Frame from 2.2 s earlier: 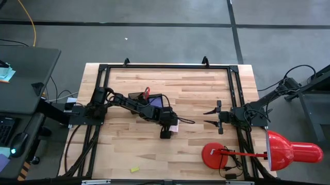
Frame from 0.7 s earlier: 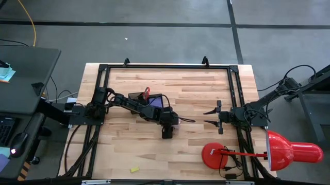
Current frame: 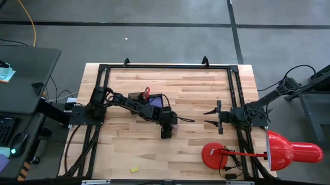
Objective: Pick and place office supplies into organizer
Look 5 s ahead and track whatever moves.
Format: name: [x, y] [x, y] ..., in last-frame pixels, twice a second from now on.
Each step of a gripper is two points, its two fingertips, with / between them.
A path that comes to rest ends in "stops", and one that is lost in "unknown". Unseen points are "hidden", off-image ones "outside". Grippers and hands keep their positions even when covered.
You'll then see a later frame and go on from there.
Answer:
black desk organizer: [145, 103] [145, 103] [145, 103] [145, 103] [145, 103] [145, 103] [145, 102] [145, 101] [143, 100] [142, 100] [140, 100]
robot's left gripper: [173, 123]/[173, 128] [170, 118]/[171, 123] [166, 107]/[166, 112] [156, 97]/[157, 102] [160, 102]/[161, 107] [168, 109]/[169, 114] [161, 102]/[162, 106] [159, 95]/[160, 100] [157, 92]/[158, 97] [154, 91]/[156, 95] [151, 92]/[153, 97]

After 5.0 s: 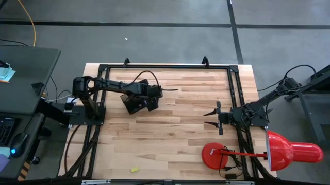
robot's left gripper: [151, 92]/[153, 97] [149, 90]/[152, 96] [146, 90]/[150, 98] [144, 89]/[149, 99] [148, 92]/[153, 102] [152, 99]/[156, 110] [161, 112]/[164, 124] [146, 128]/[147, 141] [138, 139]/[139, 151] [132, 153]/[132, 165] [134, 161]/[135, 173]

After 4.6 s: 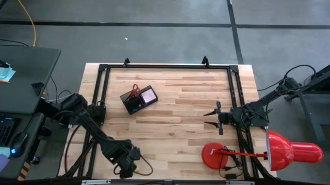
robot's left gripper: [131, 156]/[132, 167] [134, 162]/[135, 174] [134, 161]/[136, 173] [134, 163]/[135, 174] [134, 163]/[135, 174] [136, 160]/[137, 169] [138, 157]/[139, 165] [135, 158]/[136, 165] [136, 159]/[137, 165] [136, 158]/[137, 160] [137, 158]/[137, 159]

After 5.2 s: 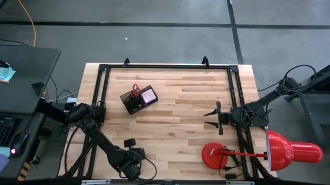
robot's left gripper: [138, 155]/[138, 157] [138, 147]/[138, 149] [139, 128]/[140, 129] [141, 117]/[141, 117] [140, 117]/[140, 117] [146, 121]/[146, 121] [143, 122]/[143, 123] [142, 125]/[142, 125] [144, 125]/[144, 126] [140, 124]/[140, 124] [140, 118]/[139, 120]

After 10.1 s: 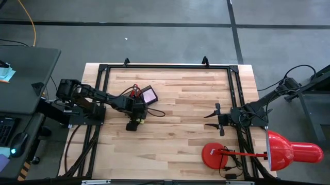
robot's left gripper: [139, 116]/[138, 123] [139, 118]/[137, 123] [138, 118]/[137, 123] [138, 119]/[138, 119] [138, 118]/[138, 119] [137, 117]/[137, 117] [139, 126]/[139, 130] [135, 120]/[138, 129] stops

